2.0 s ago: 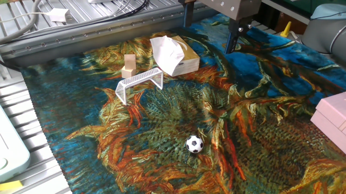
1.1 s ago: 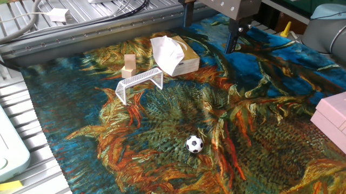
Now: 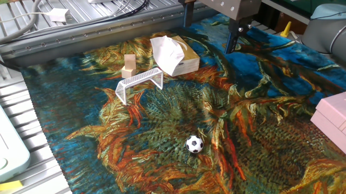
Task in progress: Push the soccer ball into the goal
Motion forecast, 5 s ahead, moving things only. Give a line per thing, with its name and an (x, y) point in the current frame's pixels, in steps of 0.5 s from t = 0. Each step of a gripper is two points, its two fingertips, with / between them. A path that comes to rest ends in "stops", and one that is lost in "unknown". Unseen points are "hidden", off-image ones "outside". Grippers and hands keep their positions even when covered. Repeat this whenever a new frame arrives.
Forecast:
robot gripper: (187, 26)/(228, 53) (184, 35)/(212, 64) (184, 42)/(198, 64) (184, 44)/(194, 62) (187, 43)/(200, 57) (190, 42)/(202, 51) (192, 43)/(198, 45) (189, 41)/(194, 43) (183, 38)/(188, 40) (176, 36)/(181, 38) (167, 35)/(172, 37)

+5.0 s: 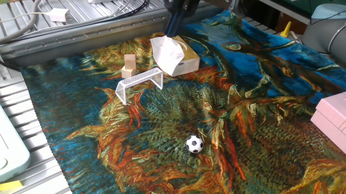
robot gripper: (167, 35)/(172, 37) (163, 34)/(167, 36) (161, 34)/(165, 36) (169, 39)/(174, 41) (176, 45)/(178, 47) (198, 48)/(201, 50) (210, 49)/(215, 51) (215, 44)/(220, 45) (222, 49)/(227, 51) (216, 53)/(221, 56) (206, 44)/(210, 47)

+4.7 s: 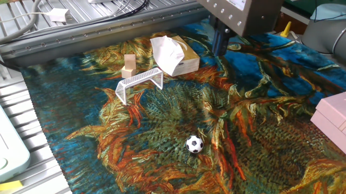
robot gripper: (215, 54)/(219, 57) (200, 38)/(204, 40) (185, 22)/(188, 24) (187, 24)/(190, 26) (195, 33)/(199, 35) (202, 40)/(205, 43) (208, 48)/(212, 50) (215, 55)/(219, 57) (230, 70)/(234, 73) (258, 96)/(264, 99) (263, 95)/(269, 99)

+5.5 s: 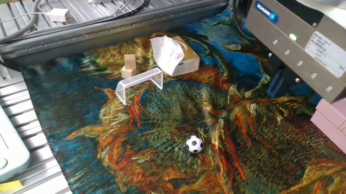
robot gripper: (268, 95)/(274, 98) (280, 102)/(286, 106) (283, 110)/(289, 114) (274, 122)/(280, 126) (252, 149)/(258, 153) (234, 169)/(239, 174) (224, 177)/(230, 182) (220, 178)/(225, 183) (221, 178)/(225, 183) (225, 179)/(229, 184) (229, 180)/(234, 185)

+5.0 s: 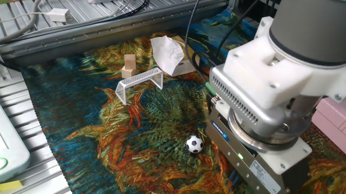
small black and white soccer ball: (195, 144) (195, 144) (195, 144) (195, 144) (195, 144) (195, 144) (194, 143) (189, 142) (185, 142) stops
robot gripper: (229, 180)/(234, 185) (227, 184)/(232, 190) (223, 185)/(228, 190) (216, 179)/(220, 183) (211, 171)/(215, 175) (205, 163)/(210, 168) (200, 157)/(205, 161) (198, 150)/(202, 155) (200, 151)/(204, 156) (203, 157)/(208, 161) (201, 158)/(205, 163)

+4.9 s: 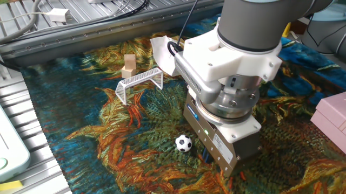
small black and white soccer ball: (184, 143) (184, 143) (184, 143) (184, 143) (184, 143) (182, 138) (178, 133) (173, 126) (170, 120) (165, 114) (157, 109)
robot gripper: (203, 158)/(208, 163) (192, 161)/(197, 165) (191, 160)/(195, 164) (190, 158)/(194, 163) (184, 153)/(188, 157) (180, 146)/(183, 151) (179, 140)/(182, 145) (178, 132)/(181, 137) (175, 125)/(178, 130) (169, 118)/(173, 123) (165, 114)/(169, 118)

